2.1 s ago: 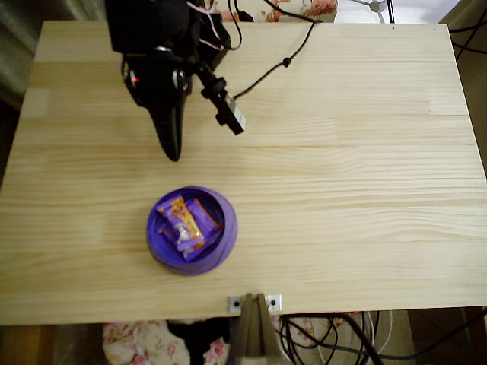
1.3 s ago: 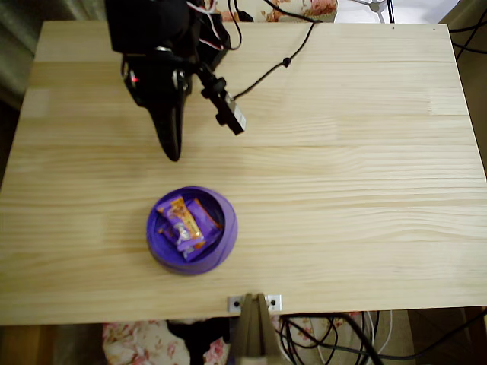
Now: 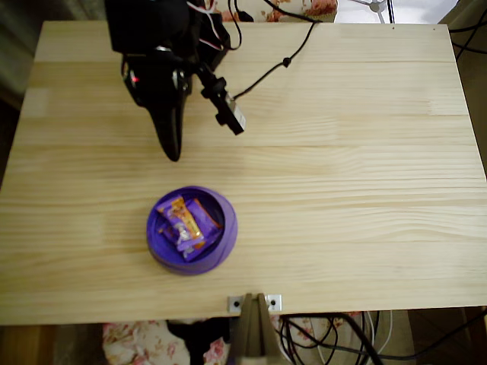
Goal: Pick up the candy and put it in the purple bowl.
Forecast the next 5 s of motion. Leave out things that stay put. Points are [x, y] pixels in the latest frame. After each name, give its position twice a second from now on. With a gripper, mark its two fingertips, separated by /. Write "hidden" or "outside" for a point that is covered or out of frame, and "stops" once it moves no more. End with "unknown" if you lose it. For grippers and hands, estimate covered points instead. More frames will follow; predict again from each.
gripper: [176, 162]/[176, 162] [176, 162]/[176, 162] [176, 162]/[176, 162] [176, 162]/[176, 162] [176, 162]/[176, 162] [176, 162]/[176, 162] [182, 162]/[182, 162] [204, 157]/[204, 157] [312, 140]/[312, 140] [414, 207]/[414, 208] [443, 250]/[443, 250]

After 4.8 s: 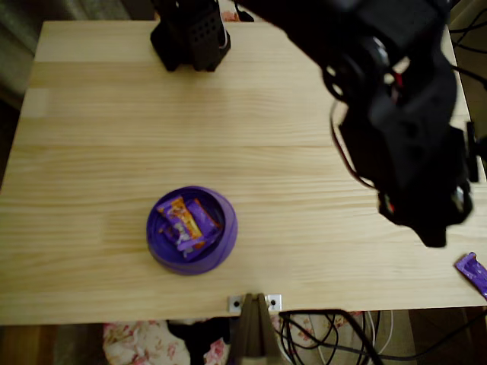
gripper: [448, 244]/[448, 244] outside outside outside outside outside outside outside [417, 220]/[417, 220] [287, 206]/[287, 206] [188, 167]/[188, 167]

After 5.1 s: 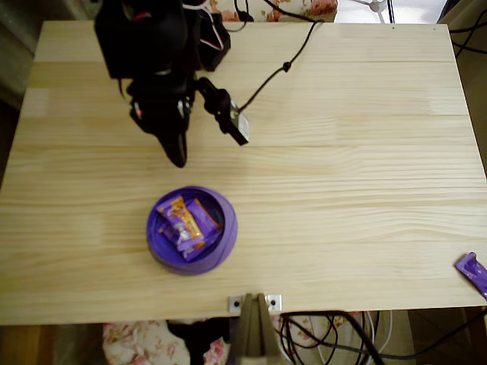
purple wrapped candy: [478, 276] [478, 276] [441, 227] stops
gripper: [183, 167]/[183, 167] [179, 158]/[179, 158] [193, 160]/[193, 160] [314, 160]/[314, 160] outside outside outside outside outside outside [482, 229]/[482, 229]

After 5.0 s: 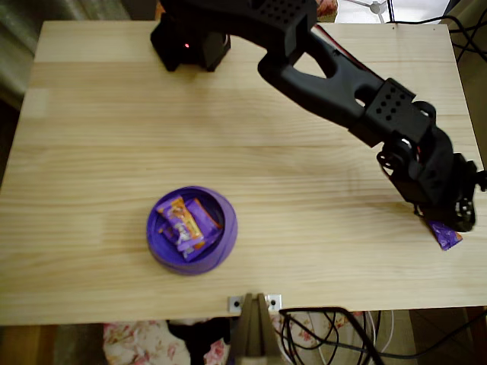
purple wrapped candy: [441, 227] [419, 223] [402, 214] [402, 214] [399, 214] [393, 216] [392, 215] [392, 215] [391, 214] [383, 203] [362, 178]
gripper: [482, 229]/[482, 229] [453, 238]/[453, 238] [382, 230]/[382, 230] [453, 236]/[453, 236] [440, 235]/[440, 235] [407, 200]/[407, 200] [416, 174]/[416, 174] [452, 230]/[452, 230] [430, 238]/[430, 238] [401, 224]/[401, 224] [367, 196]/[367, 196]

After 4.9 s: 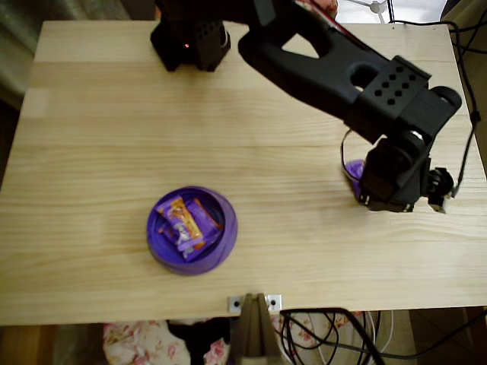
purple wrapped candy: [363, 181] [357, 168] [353, 160] stops
gripper: [372, 202]/[372, 202] [363, 183]/[363, 183] [431, 204]/[431, 204] [334, 94]/[334, 94] [347, 121]/[347, 121] [351, 128]/[351, 128] [370, 132]/[389, 132] [369, 141]/[390, 143] [369, 152]/[390, 155] [351, 158]/[371, 163] [346, 158]/[359, 162]

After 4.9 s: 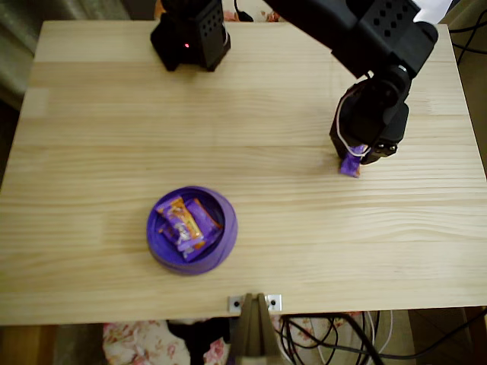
purple wrapped candy: [353, 158] [352, 156] [349, 164] [239, 212] [186, 219] [190, 216] [196, 226] stops
gripper: [344, 159]/[359, 163] [345, 157]/[350, 159] [344, 169]/[349, 172] [251, 225]/[252, 230] [157, 229]/[155, 235] [186, 207]/[186, 212] [192, 206]/[191, 217] [177, 176]/[177, 176] [174, 138]/[174, 138] stops

